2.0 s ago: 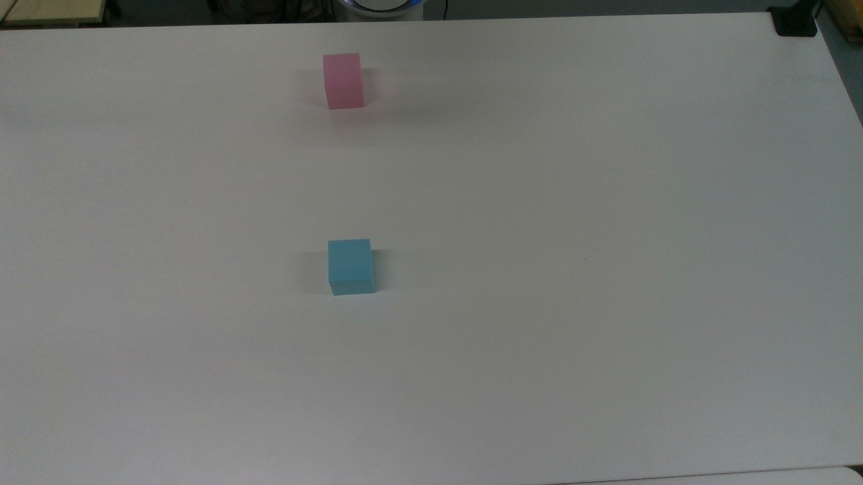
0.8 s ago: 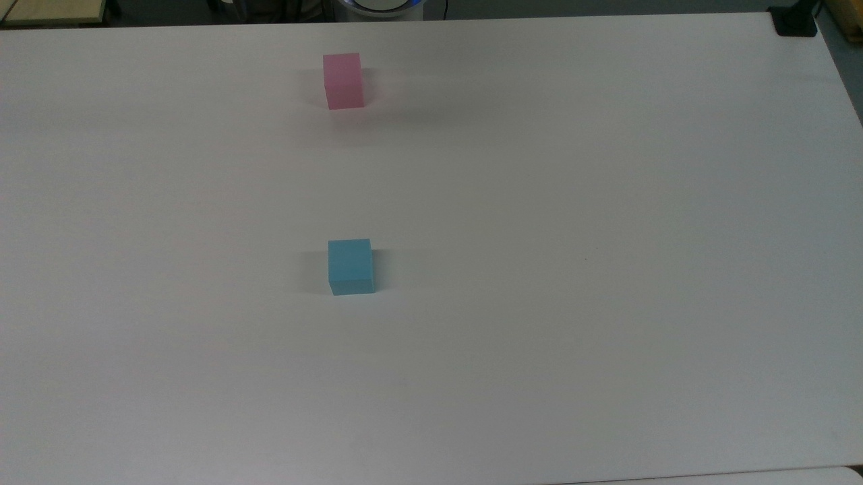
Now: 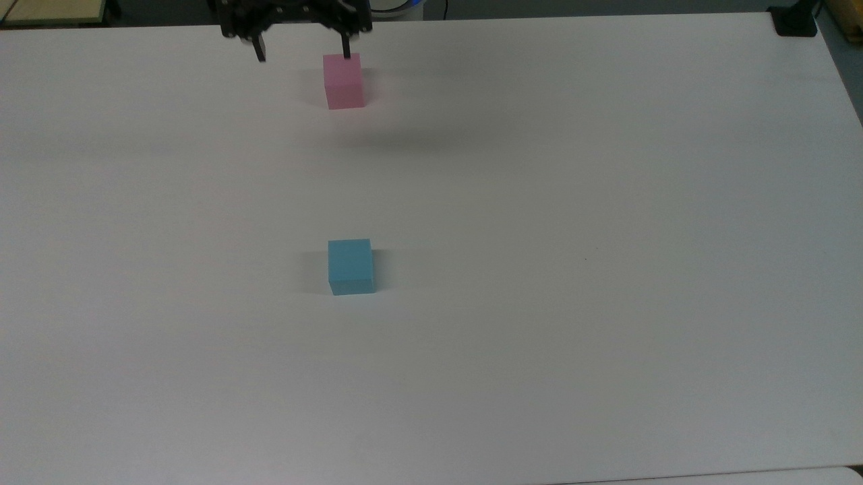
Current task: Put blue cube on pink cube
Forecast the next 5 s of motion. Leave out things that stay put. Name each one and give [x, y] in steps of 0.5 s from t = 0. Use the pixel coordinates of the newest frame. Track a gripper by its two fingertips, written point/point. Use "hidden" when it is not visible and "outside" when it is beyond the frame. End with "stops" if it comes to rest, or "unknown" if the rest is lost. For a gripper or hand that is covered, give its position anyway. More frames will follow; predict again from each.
blue cube: [351, 267] [351, 267] [351, 267] [351, 267] [350, 267] [349, 267] [346, 270] [336, 245] [324, 172] [325, 68] [337, 14]
gripper: [265, 52]/[340, 48] [287, 126]/[360, 126] [323, 190]/[391, 190] [325, 226]/[388, 227] [317, 247]/[378, 248] [315, 261]/[373, 263] [332, 267]/[369, 268] [319, 245]/[361, 247] [303, 172]/[350, 174] [302, 78]/[348, 80] outside

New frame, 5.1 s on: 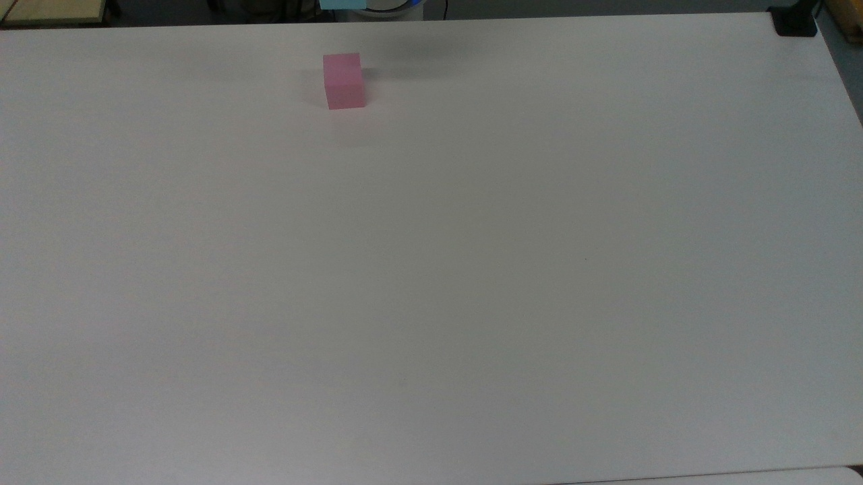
blue cube: [341, 0] [346, 0] [347, 23] [342, 45] [336, 52] stops
gripper: outside outside [331, 25]/[367, 25] [330, 52]/[364, 52] [322, 55]/[356, 55] [320, 56]/[359, 56] [312, 53]/[367, 53] [295, 22]/[354, 25] outside outside outside/[373, 2]

